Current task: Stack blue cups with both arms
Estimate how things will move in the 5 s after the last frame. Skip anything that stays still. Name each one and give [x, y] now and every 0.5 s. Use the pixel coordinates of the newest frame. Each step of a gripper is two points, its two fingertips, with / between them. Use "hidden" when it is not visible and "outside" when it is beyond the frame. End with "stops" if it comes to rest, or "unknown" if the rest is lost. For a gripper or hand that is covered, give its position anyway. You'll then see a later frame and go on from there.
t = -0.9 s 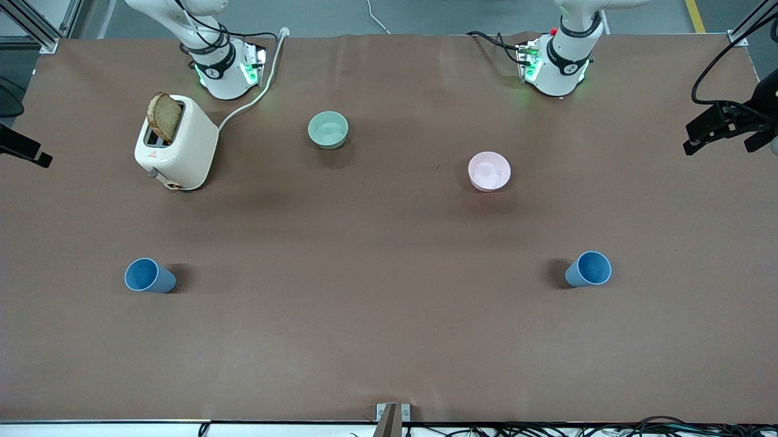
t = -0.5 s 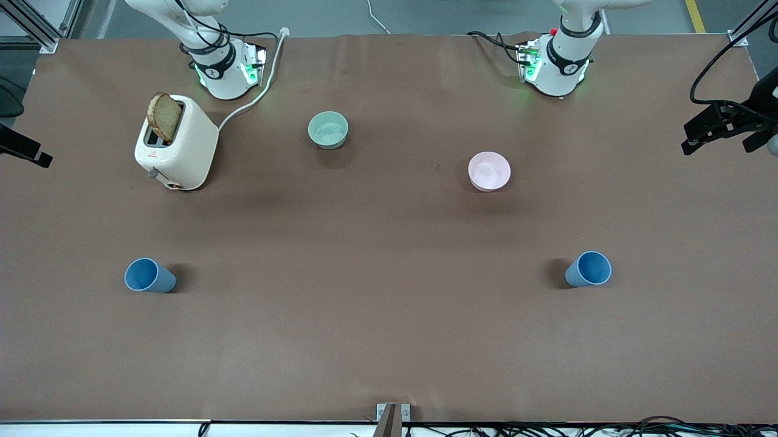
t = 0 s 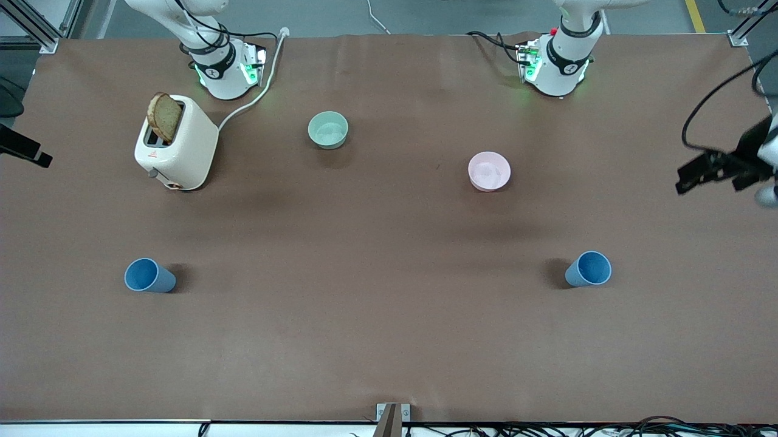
blue cup: [150, 276] [150, 276] [150, 276] [150, 276] [150, 276] [148, 275] [145, 275] [142, 274] [195, 271] [259, 255] [322, 237]
blue cup: [588, 269] [588, 269] [588, 269] [588, 269] [588, 269] [555, 263] [484, 249] [414, 235] [395, 233] stops
robot's left gripper: [679, 191]/[731, 188] [627, 255]/[667, 252] [603, 264]/[635, 262] [596, 268]/[622, 266] [599, 267]/[607, 266] [600, 270]/[602, 269] [511, 239]/[513, 239] [425, 222]/[427, 221] [404, 227]/[407, 226] [393, 233]/[416, 226] [490, 239]/[529, 227]
robot's right gripper: [2, 154]/[48, 163] [24, 192]/[67, 200] [69, 259]/[106, 264] [95, 275]/[130, 280] [111, 277]/[143, 280] [136, 280]/[142, 280] [130, 282]/[131, 282] [117, 279]/[118, 279] [183, 272]/[184, 272] [253, 252]/[254, 252] [337, 210]/[338, 210]

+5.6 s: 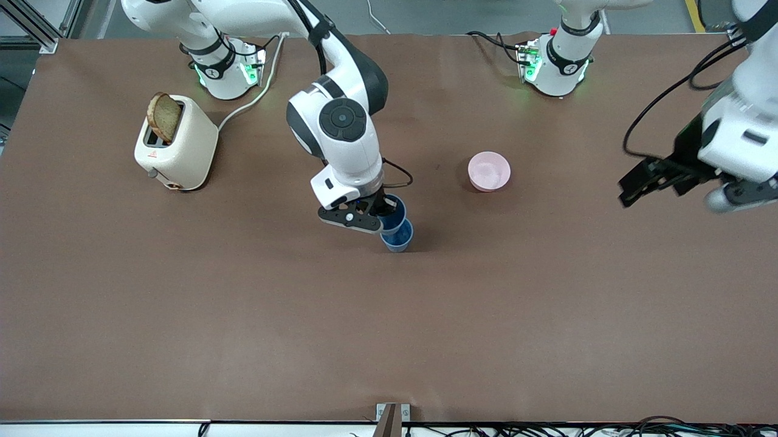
robot's left gripper: [625, 201]/[674, 191] [690, 152]/[747, 144] [686, 142]/[742, 136] [679, 146]/[735, 140] [673, 146]/[728, 140] [662, 140]/[717, 138] [654, 144]/[707, 142] [646, 143]/[697, 142] [655, 141]/[708, 140] stops
robot's right gripper: [372, 216]/[374, 217] [381, 220]/[383, 220] [384, 223]/[386, 223] [382, 225]/[384, 225] [381, 226]/[383, 226] [372, 223]/[394, 227] [318, 233]/[356, 243] [184, 224]/[225, 235] [50, 208]/[95, 216] [3, 165]/[54, 172] [11, 154]/[60, 165]

